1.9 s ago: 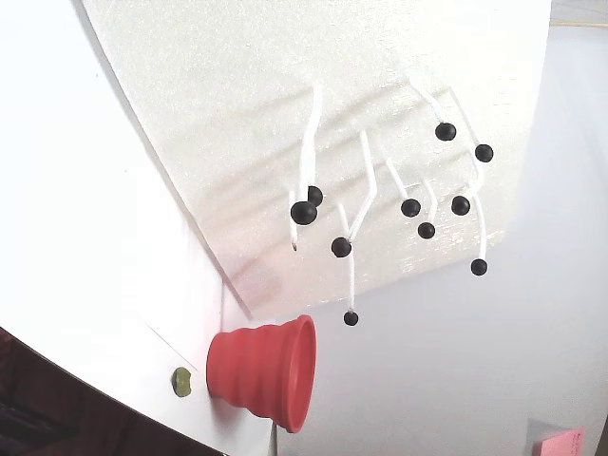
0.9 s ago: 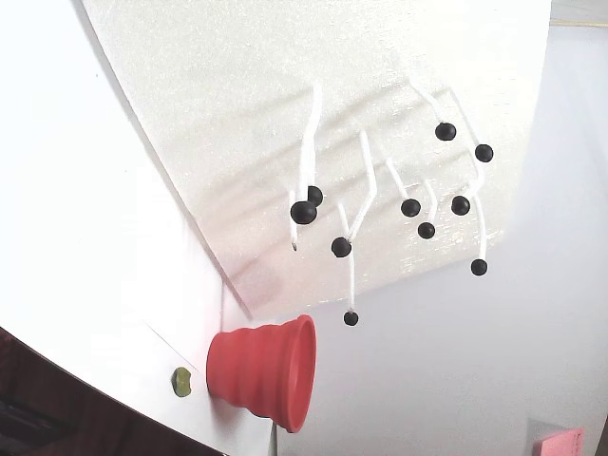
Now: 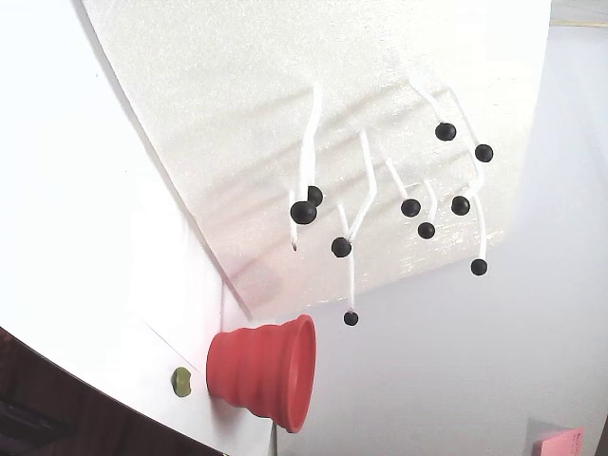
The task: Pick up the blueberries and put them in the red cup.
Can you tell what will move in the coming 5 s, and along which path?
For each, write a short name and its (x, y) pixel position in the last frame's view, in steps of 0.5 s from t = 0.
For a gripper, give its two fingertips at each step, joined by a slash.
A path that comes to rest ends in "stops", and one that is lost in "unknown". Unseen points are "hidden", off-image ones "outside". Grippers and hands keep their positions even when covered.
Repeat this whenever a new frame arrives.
black gripper with pink tips: outside outside outside (557, 453)/(564, 453) (512, 422)/(521, 418) (475, 381)/(485, 374) (436, 346)/(446, 340) (384, 321)/(396, 316) (348, 298)/(360, 295) (326, 271)/(339, 268) (309, 250)/(323, 248)

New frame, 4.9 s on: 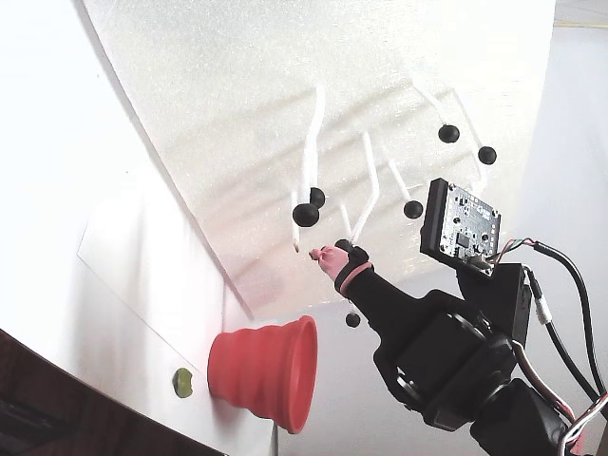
black gripper with pink tips: (311, 254)/(325, 251) (300, 237)/(317, 237) (287, 217)/(321, 225) (280, 205)/(320, 216) (269, 204)/(310, 214) (274, 192)/(314, 204) (280, 184)/(318, 197) (280, 188)/(313, 198) (278, 193)/(307, 200) (277, 201)/(301, 205) (278, 219)/(300, 222)

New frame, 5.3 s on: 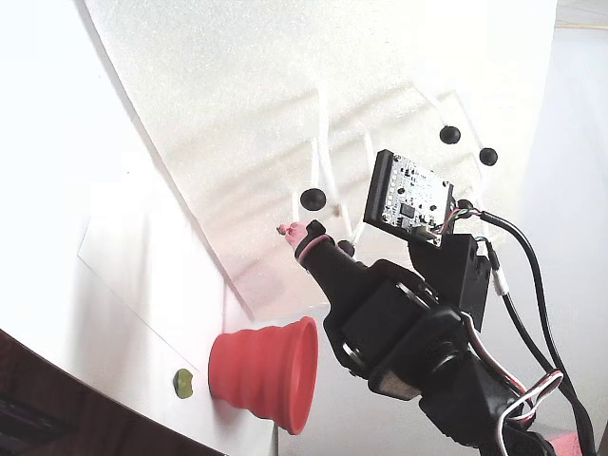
dark blueberry: hidden hidden hidden (414, 319) (426, 349) (421, 371) (410, 386) (402, 395) hidden hidden hidden
dark blueberry: hidden (353, 321) (353, 321) (353, 321) (353, 321) (354, 321) (359, 324) (365, 328) stops
black gripper with pink tips: (278, 229)/(299, 232) (324, 237)/(341, 244) (369, 266)/(381, 282) (399, 295)/(409, 318) (414, 325)/(420, 348) (411, 348)/(417, 370) (399, 365)/(406, 387) (392, 374)/(399, 395) (384, 382)/(393, 406) (384, 372)/(397, 399) (387, 359)/(402, 383)

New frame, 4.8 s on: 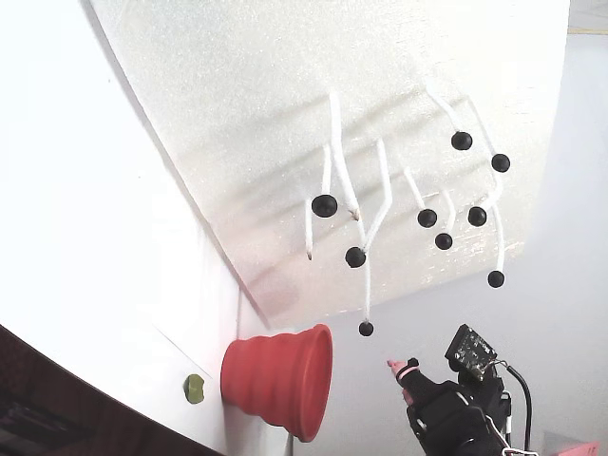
black gripper with pink tips: (389, 362)/(402, 389) (386, 354)/(403, 374) (377, 340)/(397, 356) (355, 338)/(381, 349) (345, 333)/(373, 342) (346, 326)/(374, 334) (337, 323)/(366, 332) (345, 315)/(373, 325) (347, 317)/(373, 325) (342, 323)/(366, 329) (333, 329)/(358, 335)

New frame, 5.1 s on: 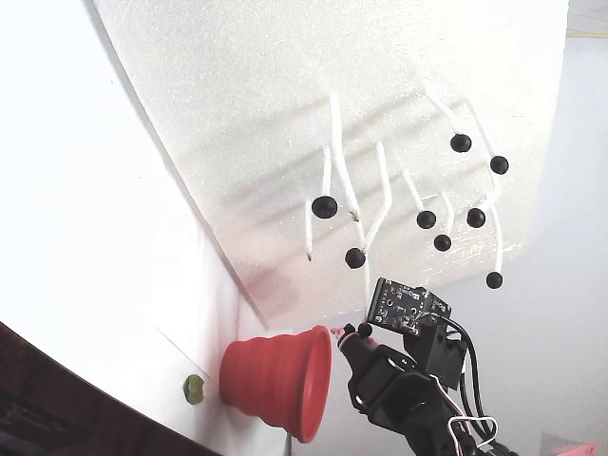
dark blueberry: (365, 330) (365, 330) (389, 324) (367, 330) (363, 330) (360, 330) (367, 329) (362, 329) (363, 328) (367, 327) (374, 325)
black gripper with pink tips: (332, 331)/(356, 336) (330, 329)/(356, 335) (363, 318)/(389, 325) (364, 320)/(390, 327) (351, 329)/(377, 335) (335, 333)/(362, 337) (335, 328)/(363, 332) (330, 327)/(359, 332) (332, 325)/(361, 330) (335, 321)/(366, 328) (341, 317)/(373, 325)

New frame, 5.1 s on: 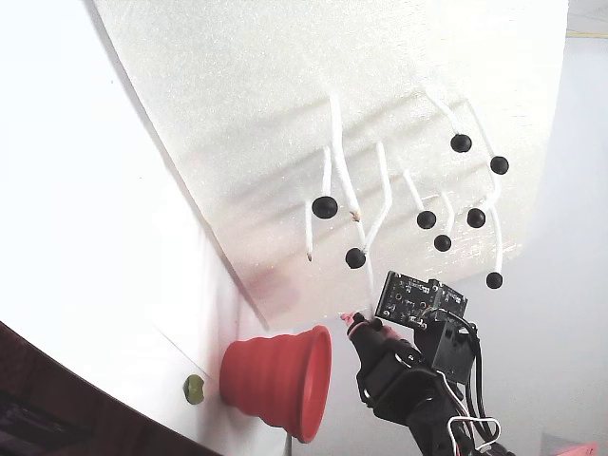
dark blueberry: (375, 325) (372, 331) (370, 330) (365, 330) (365, 330) hidden hidden (371, 356) hidden hidden hidden
black gripper with pink tips: (342, 316)/(374, 324) (348, 321)/(382, 330) (344, 324)/(376, 332) (335, 325)/(366, 332) (337, 321)/(366, 327) (334, 328)/(360, 331) (333, 336)/(358, 339) (348, 353)/(372, 358) (358, 376)/(378, 383) (360, 395)/(381, 402) (349, 390)/(372, 401)

